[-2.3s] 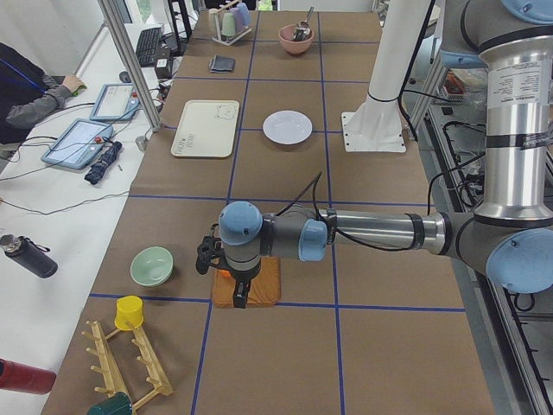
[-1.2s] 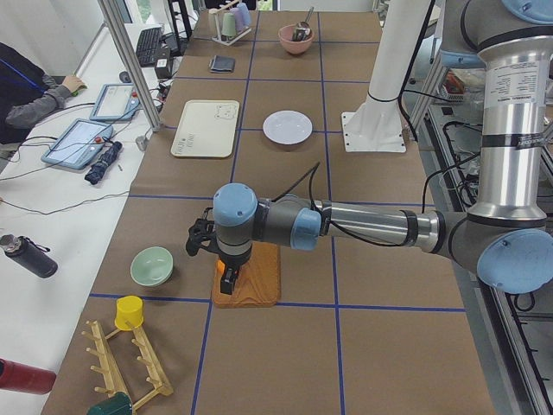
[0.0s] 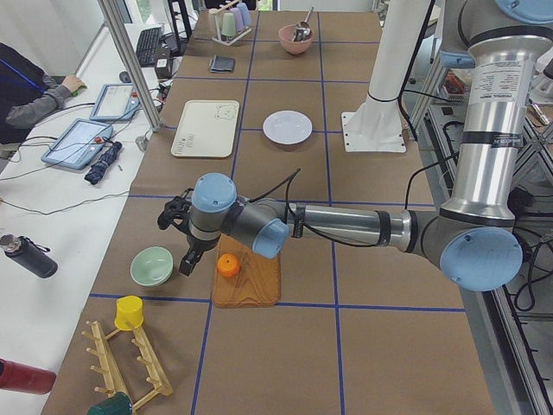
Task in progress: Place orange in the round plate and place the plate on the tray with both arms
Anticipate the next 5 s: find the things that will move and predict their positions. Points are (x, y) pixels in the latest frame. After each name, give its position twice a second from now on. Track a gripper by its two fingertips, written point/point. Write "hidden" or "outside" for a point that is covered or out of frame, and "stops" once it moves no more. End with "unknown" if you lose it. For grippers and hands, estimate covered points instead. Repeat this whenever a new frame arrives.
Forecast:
orange: (228, 265) (228, 265) (228, 265) (228, 265) (228, 265) (228, 222) (228, 178) (249, 129) (265, 126) (279, 125) (287, 127)
robot's left gripper: (189, 270)/(206, 244) (206, 272)/(218, 246) (220, 270)/(228, 246) (224, 276)/(232, 253) (227, 274)/(235, 254) (225, 248)/(232, 231) (228, 188)/(232, 172) (252, 138)/(251, 126) (268, 129)/(266, 119) (284, 133)/(282, 123) (288, 134)/(287, 123)
robot's right gripper: (253, 6)/outside (254, 32)/(255, 25) (257, 39)/(258, 32) (257, 40)/(258, 32) (257, 40)/(258, 33) (257, 40)/(258, 33) stops

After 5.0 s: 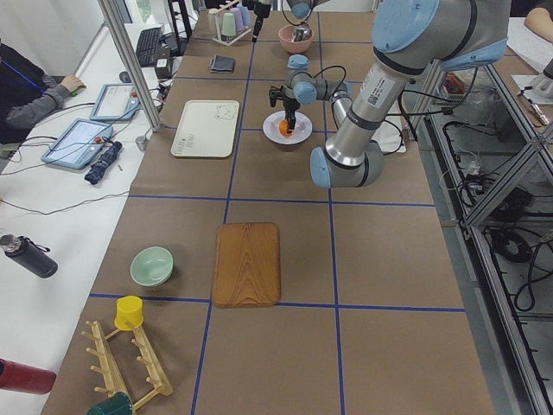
robot's left gripper: (288, 134)/(287, 123) (285, 127)/(285, 113) (259, 134)/(263, 119) (221, 172)/(231, 157) (203, 226)/(216, 206) (207, 287)/(222, 258) (217, 302)/(231, 271) (220, 303)/(234, 272) (224, 306)/(237, 275) (227, 309)/(240, 278) (228, 310)/(241, 278)
robot's right gripper: (254, 43)/(256, 37) (254, 43)/(257, 38) (255, 44)/(260, 43) (260, 53)/(267, 55) (274, 70)/(281, 72) (290, 89)/(297, 90) (297, 107)/(304, 107) (303, 115)/(308, 115) (304, 118)/(308, 118) (303, 120)/(307, 120) (299, 118)/(302, 119)

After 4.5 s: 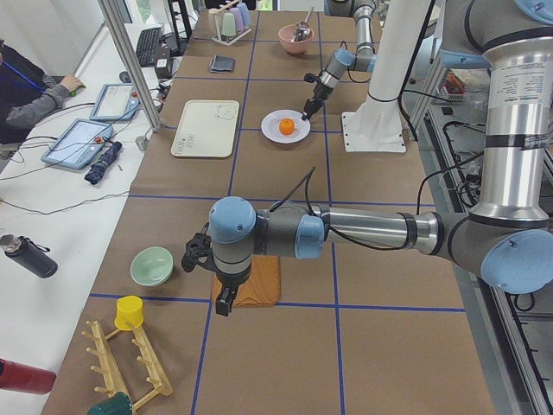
orange: (286, 126) (285, 127) (285, 127) (282, 129) (278, 132) (273, 131) (266, 123) (241, 121) (216, 119) (194, 117) (195, 119)
round white plate: (285, 126) (284, 127) (283, 127) (281, 127) (279, 128) (276, 125) (271, 118) (248, 116) (223, 115) (201, 114) (202, 117)
robot's left gripper: (227, 309)/(240, 278) (228, 310)/(241, 278) (228, 310)/(241, 278) (228, 309)/(241, 278) (229, 311)/(242, 279) (240, 311)/(252, 279) (251, 311)/(260, 278) (272, 308)/(277, 275) stops
robot's right gripper: (303, 120)/(307, 120) (299, 118)/(303, 119) (298, 120)/(302, 120) (297, 123)/(302, 123) (294, 121)/(296, 122) (290, 113)/(290, 114) (285, 107)/(286, 107) (265, 95)/(265, 96) (233, 101)/(234, 101) (217, 109)/(217, 109) (217, 113)/(219, 115)

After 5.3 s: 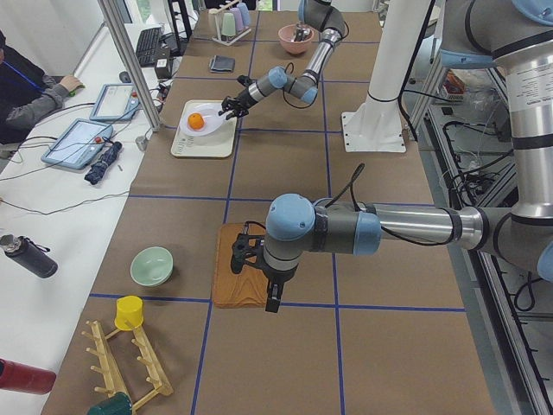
robot's left gripper: (271, 306)/(276, 273) (271, 306)/(276, 273) (272, 308)/(277, 275) (269, 307)/(272, 274) (241, 296)/(247, 265) (225, 294)/(235, 264) (230, 301)/(239, 269) (233, 308)/(240, 276) (231, 307)/(239, 274) (235, 309)/(242, 276) (236, 310)/(243, 277)
robot's right gripper: (220, 115)/(227, 119) (232, 114)/(242, 109) (235, 80)/(237, 68) (237, 33)/(234, 22) (248, 12)/(245, 2) (262, 13)/(260, 5) (267, 16)/(264, 8) (267, 13)/(264, 6) (267, 10)/(265, 2) (270, 10)/(269, 2) (271, 8)/outside

